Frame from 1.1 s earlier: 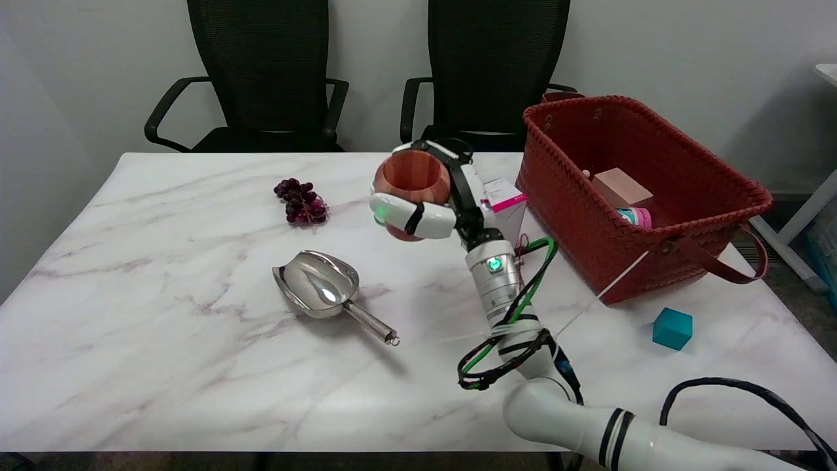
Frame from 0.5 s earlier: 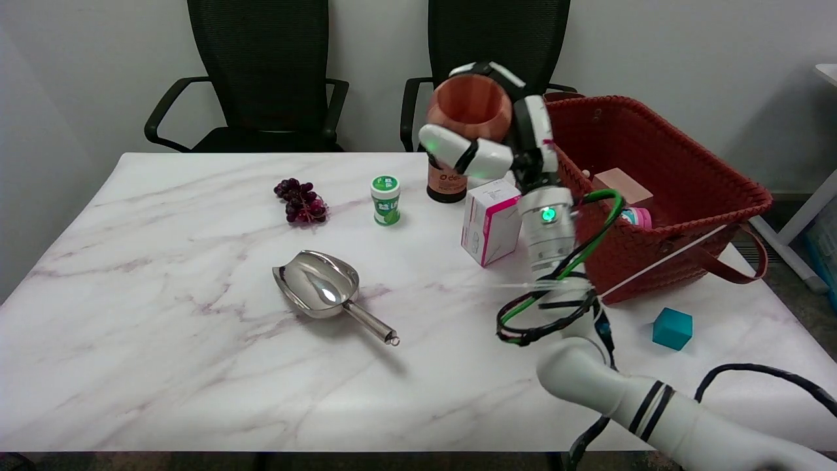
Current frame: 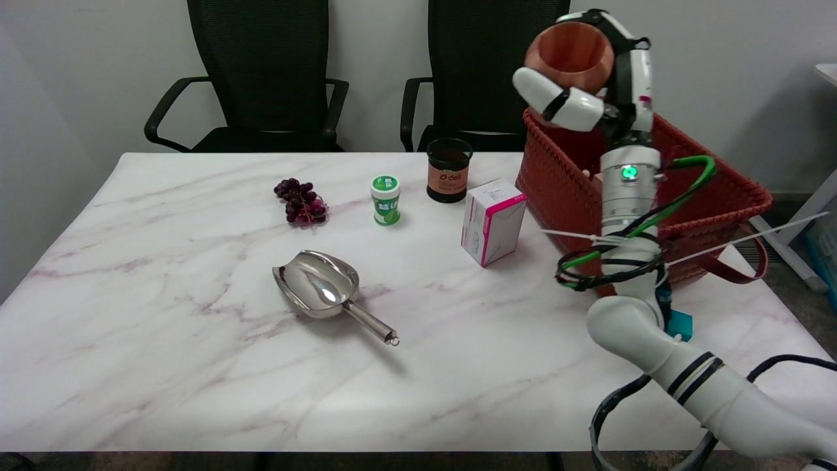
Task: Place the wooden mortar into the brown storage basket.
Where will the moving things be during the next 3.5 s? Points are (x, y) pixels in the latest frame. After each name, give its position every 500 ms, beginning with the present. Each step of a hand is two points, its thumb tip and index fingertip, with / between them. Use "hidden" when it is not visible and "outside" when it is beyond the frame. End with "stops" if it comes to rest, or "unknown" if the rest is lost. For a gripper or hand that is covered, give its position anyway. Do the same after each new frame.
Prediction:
wooden mortar: (568, 72) (619, 80) (621, 100) (605, 125) (591, 143) (574, 173) stops
right robot hand: (518, 79)/(557, 22) (571, 79)/(614, 35) (575, 100)/(618, 59) (568, 129)/(611, 75) (568, 153)/(608, 73) (585, 135)/(642, 43) (614, 108)/(703, 16) (632, 92)/(740, 0)

